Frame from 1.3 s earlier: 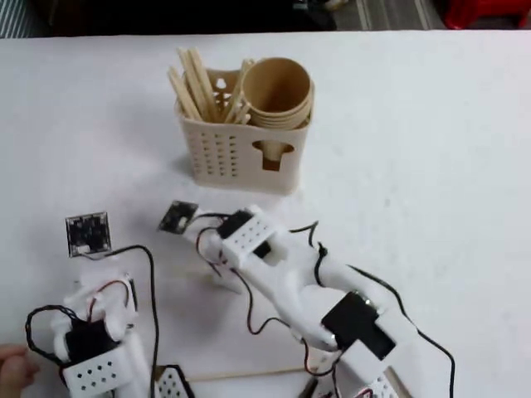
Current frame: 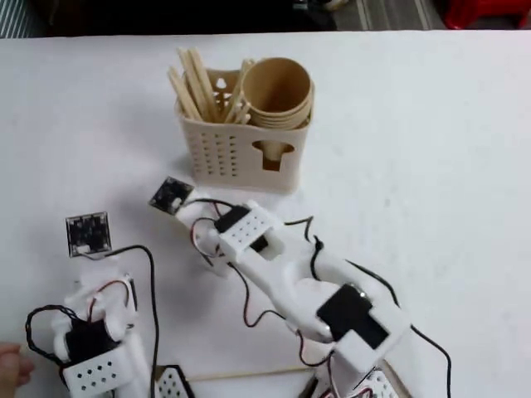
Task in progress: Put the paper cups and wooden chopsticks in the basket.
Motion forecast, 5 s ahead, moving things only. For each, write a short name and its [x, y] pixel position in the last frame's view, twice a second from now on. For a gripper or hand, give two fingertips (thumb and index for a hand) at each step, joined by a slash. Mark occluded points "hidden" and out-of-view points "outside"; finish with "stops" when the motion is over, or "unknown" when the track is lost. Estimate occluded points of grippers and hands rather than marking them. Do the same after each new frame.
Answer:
wooden chopstick: hidden hidden hidden [265, 172] [281, 153] [284, 137] [255, 103] [220, 63] [192, 33] [186, 45] [202, 73]
wooden chopstick: [255, 373] [255, 373] [255, 373] [255, 373] [255, 373] [255, 373] [253, 353] [251, 328] [250, 313] stops
left gripper: [109, 287]/[119, 285] [109, 287]/[119, 285] [109, 287]/[119, 285] [109, 287]/[119, 285] [109, 287]/[119, 285] [123, 284]/[133, 284] [129, 283]/[139, 283] [133, 283]/[143, 283] stops
right gripper: [231, 259]/[236, 252] [247, 236]/[253, 230] [263, 213]/[270, 208] [280, 191]/[288, 186] [290, 184]/[298, 182] [292, 175]/[301, 173] [262, 139]/[272, 136] [225, 96]/[235, 93] [194, 58]/[203, 54] [186, 60]/[197, 54] [195, 76]/[215, 62]
human hand: [14, 355]/[21, 346] outside outside outside [211, 386]/[225, 366] [225, 387]/[233, 361] outside outside outside outside outside

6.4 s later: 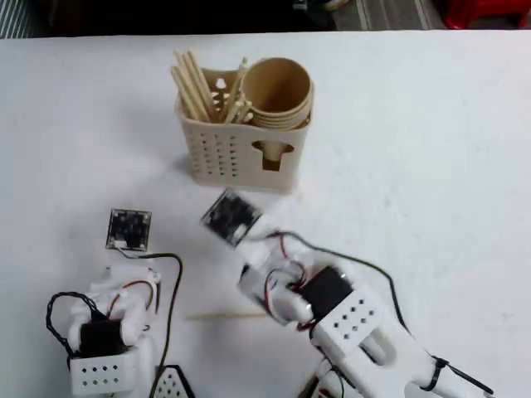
wooden chopstick: [250, 313] [250, 313] [248, 311] [247, 306] [248, 308] [250, 306] [258, 300] [257, 268] [239, 197] [221, 127] [214, 100]
right gripper: [252, 284]/[267, 267] [258, 322]/[270, 303] [256, 318]/[265, 303] [261, 310]/[265, 301] [261, 313]/[270, 299] [263, 314]/[270, 304] [270, 312]/[275, 305] [266, 278]/[272, 272] [239, 194]/[246, 189] [212, 111]/[220, 105] [207, 80]/[216, 73]

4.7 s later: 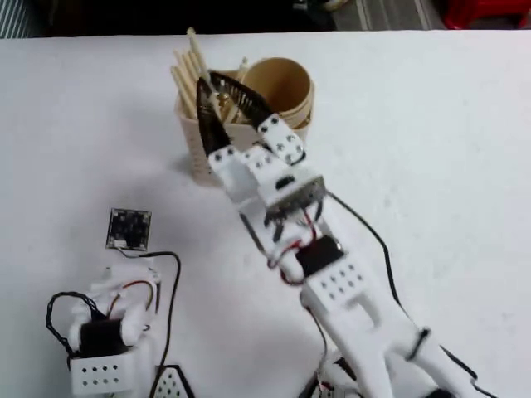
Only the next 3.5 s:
right gripper: [202, 77]/[210, 71] [211, 82]/[221, 74] [236, 115]/[246, 109] [289, 176]/[297, 174] [334, 208]/[339, 205] [346, 235]/[352, 233] [348, 265]/[355, 264] [349, 277]/[356, 275]

